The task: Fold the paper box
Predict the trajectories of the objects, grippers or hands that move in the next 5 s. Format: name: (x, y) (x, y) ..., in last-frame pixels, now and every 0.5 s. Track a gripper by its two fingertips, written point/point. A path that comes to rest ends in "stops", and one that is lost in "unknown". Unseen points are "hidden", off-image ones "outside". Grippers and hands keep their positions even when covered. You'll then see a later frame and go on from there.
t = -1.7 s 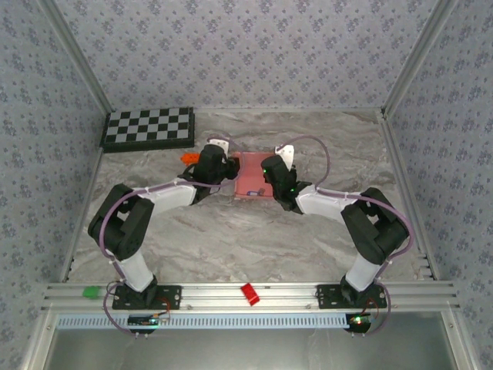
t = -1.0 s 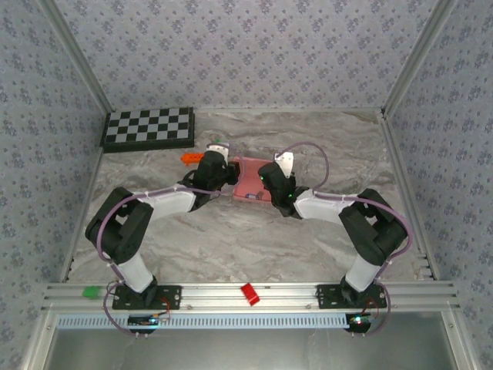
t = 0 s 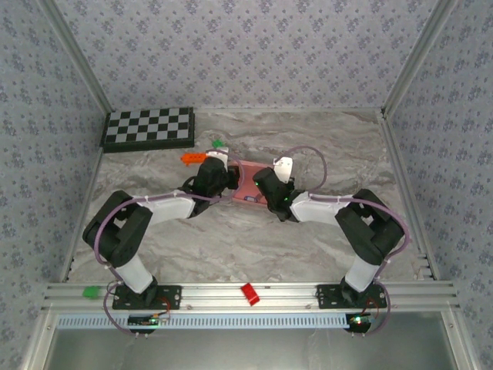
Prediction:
robot's left gripper: (236, 168)/(236, 168) (236, 170)/(236, 170) (235, 172)/(235, 172) (234, 176)/(234, 176) (234, 179)/(234, 179) (232, 185)/(233, 185) (229, 192)/(230, 192) (220, 195)/(225, 195) (205, 190)/(219, 193) (206, 176)/(220, 182) (216, 177)/(228, 183)
robot's right gripper: (278, 175)/(280, 175) (278, 176)/(279, 177) (277, 179)/(279, 180) (275, 186)/(279, 186) (274, 188)/(278, 189) (273, 192)/(279, 193) (271, 197)/(278, 197) (268, 195)/(279, 194) (276, 195)/(287, 192) (283, 188)/(293, 183) (275, 185)/(284, 180)

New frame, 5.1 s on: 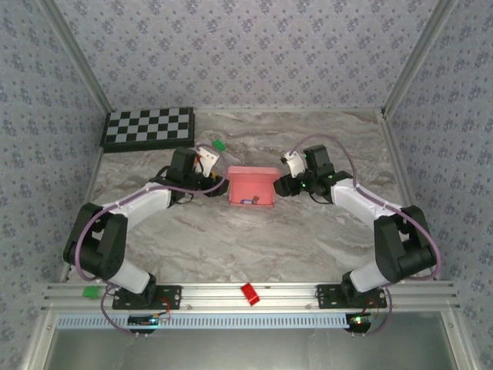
robot's left gripper: (216, 177)/(228, 182) (220, 176)/(229, 181) (224, 176)/(230, 179) (226, 178)/(230, 181) (228, 179)/(231, 180) (226, 176)/(229, 177) (230, 177)/(230, 177) stops

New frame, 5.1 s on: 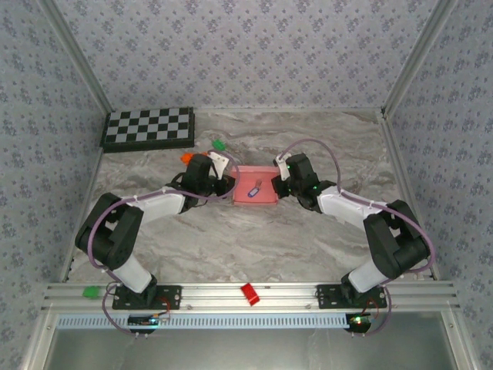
robot's left gripper: (232, 179)/(234, 180) (234, 180)/(234, 180) (235, 181)/(237, 182) (237, 181)/(238, 181) (237, 184)/(238, 184) (237, 187)/(238, 187) (235, 195)/(236, 195) (226, 179)/(229, 180) (238, 157)/(242, 158) (240, 170)/(244, 170) (240, 175)/(245, 176)
robot's right gripper: (275, 181)/(278, 179) (277, 182)/(279, 181) (277, 182)/(280, 181) (277, 182)/(280, 181) (277, 186)/(279, 185) (278, 193)/(280, 193) (278, 194)/(279, 194) (278, 194)/(279, 194) (278, 194)/(279, 194) (275, 196)/(281, 193) (272, 204)/(285, 198)

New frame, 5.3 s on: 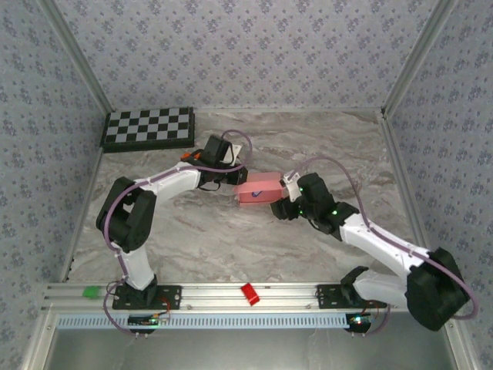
pink paper box: (260, 188) (260, 188) (260, 190) (263, 193) (262, 193) (261, 193) (264, 196) (264, 201) (262, 196) stops
robot's left gripper: (241, 176)/(245, 176) (241, 176)/(246, 177) (243, 183)/(247, 184) (244, 189)/(249, 190) (235, 178)/(246, 179) (238, 177)/(250, 181) (242, 189)/(251, 191) (240, 200)/(249, 201) (240, 209)/(251, 210) (235, 201)/(246, 201) (237, 198)/(244, 198)
robot's right gripper: (274, 203)/(287, 196) (278, 176)/(291, 173) (276, 185)/(289, 184) (275, 185)/(286, 184) (280, 175)/(294, 173) (291, 200)/(305, 200) (283, 207)/(295, 208) (276, 200)/(287, 202) (268, 188)/(279, 189) (267, 194)/(280, 196) (265, 196)/(275, 197)

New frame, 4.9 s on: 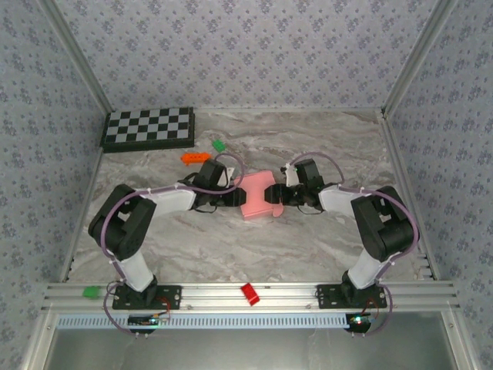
robot's left gripper: (237, 199)/(245, 199) (241, 196)/(247, 196) (241, 194)/(249, 194) (235, 194)/(244, 193) (227, 185)/(238, 184) (230, 166)/(249, 169) (245, 174)/(263, 181) (249, 178)/(261, 185) (251, 178)/(260, 187) (252, 181)/(257, 192) (257, 185)/(257, 198)
robot's right gripper: (265, 196)/(276, 197) (266, 193)/(274, 194) (261, 187)/(270, 187) (250, 190)/(259, 188) (265, 182)/(278, 180) (290, 195)/(304, 195) (295, 198)/(308, 199) (296, 197)/(309, 199) (297, 198)/(310, 200) (298, 199)/(311, 200) (299, 202)/(313, 204)

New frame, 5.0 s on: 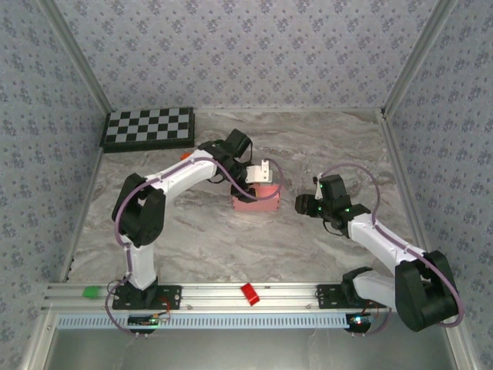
robot's left gripper: (257, 184)/(257, 198) (256, 178)/(256, 198) (224, 152)/(240, 166) (216, 176)/(231, 181) (223, 183)/(234, 187) (226, 187)/(234, 189) (230, 189)/(234, 190) stops
robot's right gripper: (299, 202)/(313, 204) (300, 202)/(314, 203) (293, 184)/(306, 184) (280, 185)/(292, 184) (278, 189)/(288, 188) (278, 190)/(285, 190) (278, 190)/(283, 189) (277, 189)/(282, 188) stops

